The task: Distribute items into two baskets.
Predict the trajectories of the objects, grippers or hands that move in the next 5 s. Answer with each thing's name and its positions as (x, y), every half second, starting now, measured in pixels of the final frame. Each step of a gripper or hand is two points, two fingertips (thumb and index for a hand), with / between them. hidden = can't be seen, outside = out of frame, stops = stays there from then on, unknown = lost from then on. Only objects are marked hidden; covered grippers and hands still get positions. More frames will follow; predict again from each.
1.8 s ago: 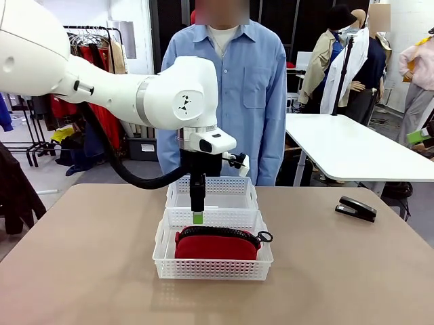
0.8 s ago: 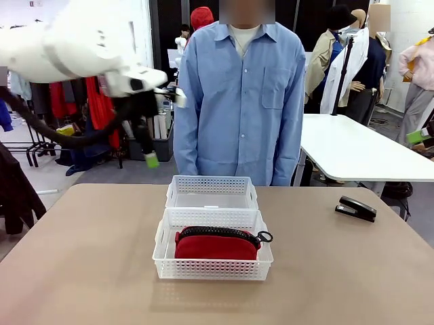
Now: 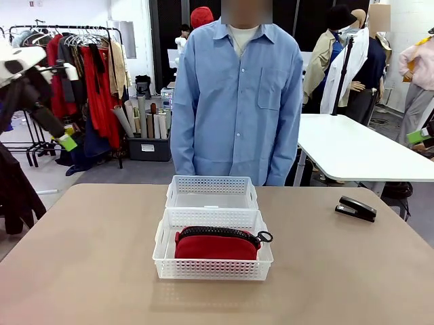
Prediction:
hand on the right: outside outside outside (310, 152)/(323, 154) (315, 165)/(335, 171) (315, 172)/(341, 181) (309, 171)/(334, 180) (310, 171)/(336, 178) (310, 168)/(336, 176) (311, 169)/(337, 178) (309, 170)/(334, 179)
robot's left gripper: (72, 148)/(64, 139) (42, 145)/(33, 138) (34, 134)/(27, 130) (35, 126)/(30, 123) stops
robot's right gripper: (424, 146)/(408, 139) (424, 146)/(409, 139) (424, 146)/(409, 139) (424, 146)/(409, 139) (424, 146)/(409, 139) (424, 146)/(409, 139) (424, 146)/(409, 139) (424, 146)/(409, 139) (404, 148)/(388, 144) (388, 162)/(376, 163) (380, 169)/(370, 173)

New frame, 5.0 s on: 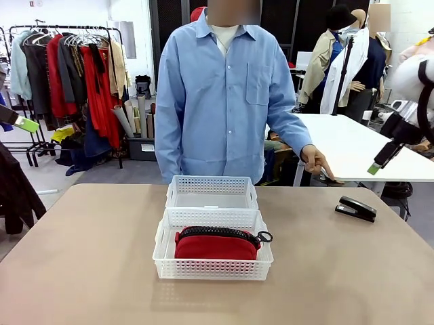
hand on the right: (309, 170)/(334, 179) (309, 171)/(334, 180) (309, 171)/(334, 181) (309, 172)/(334, 181) (310, 172)/(334, 182) (310, 173)/(335, 183) (311, 174)/(336, 184) (312, 175)/(336, 186) (311, 175)/(335, 187) (296, 176)/(313, 188) (264, 181)/(269, 185)
robot's right gripper: (380, 169)/(370, 173) (376, 180)/(369, 189) (369, 193)/(363, 202) (368, 202)/(363, 212) (369, 205)/(364, 215) (364, 205)/(360, 215) (362, 207)/(358, 216) (361, 209)/(356, 218) (362, 211)/(358, 220) (359, 215)/(357, 221) (359, 216)/(357, 220)

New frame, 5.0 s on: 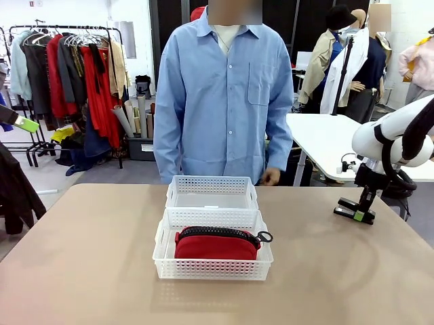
black stapler: (355, 211) (355, 211) (358, 189) (363, 165) (369, 152) (370, 153) (370, 153) (370, 153) (370, 153) (360, 153) (328, 156)
hand on the left: outside outside outside outside outside outside outside (222, 141)/(218, 153) (218, 147)/(211, 164) (218, 151)/(210, 170) (218, 152)/(211, 170)
hand on the right: (264, 181)/(269, 185) (265, 191)/(271, 197) outside outside outside outside outside outside outside outside outside
robot's right gripper: (359, 216)/(357, 220) (359, 216)/(357, 220) (360, 198)/(359, 201) (365, 171)/(366, 174) (373, 159)/(375, 162) (373, 160)/(375, 163) (374, 160)/(375, 163) (373, 160)/(375, 163) (373, 160)/(375, 163) (371, 161)/(372, 163) (328, 164)/(329, 166)

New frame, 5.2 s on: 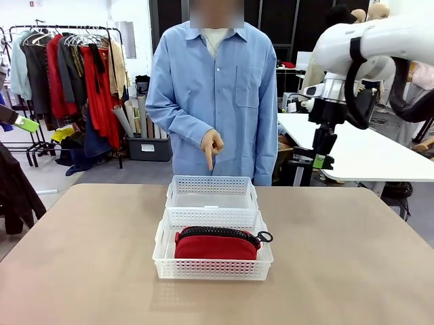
black stapler: (311, 158) (294, 160) (279, 165) (266, 167) (248, 172) (232, 175) (225, 179) (224, 184) (222, 189) (221, 192) (221, 197)
robot's right gripper: (314, 165)/(316, 168) (297, 167)/(298, 170) (282, 171)/(283, 173) (269, 172)/(271, 175) (250, 176)/(251, 180) (235, 178)/(236, 183) (226, 181)/(227, 186) (225, 187)/(226, 192) (224, 192)/(225, 197) (224, 194)/(225, 200) (224, 200)/(225, 205)

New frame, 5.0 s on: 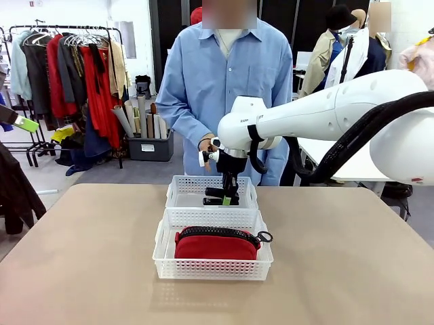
robot's right gripper: (224, 200)/(225, 205) (225, 202)/(225, 207) (225, 199)/(226, 207) (224, 188)/(228, 201) (226, 184)/(229, 196) (226, 185)/(229, 197) (226, 185)/(229, 197) (227, 184)/(230, 197) (255, 161)/(251, 172) (298, 150)/(288, 152) (347, 141)/(337, 133)

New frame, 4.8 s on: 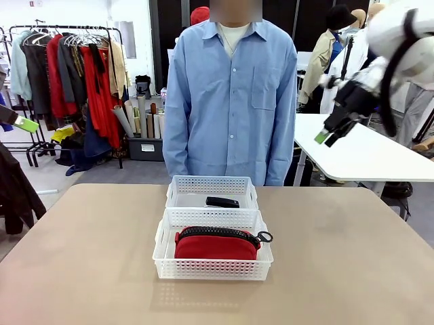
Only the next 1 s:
robot's right gripper: (326, 147)/(315, 143) (372, 142)/(363, 132) (386, 158)/(378, 148)

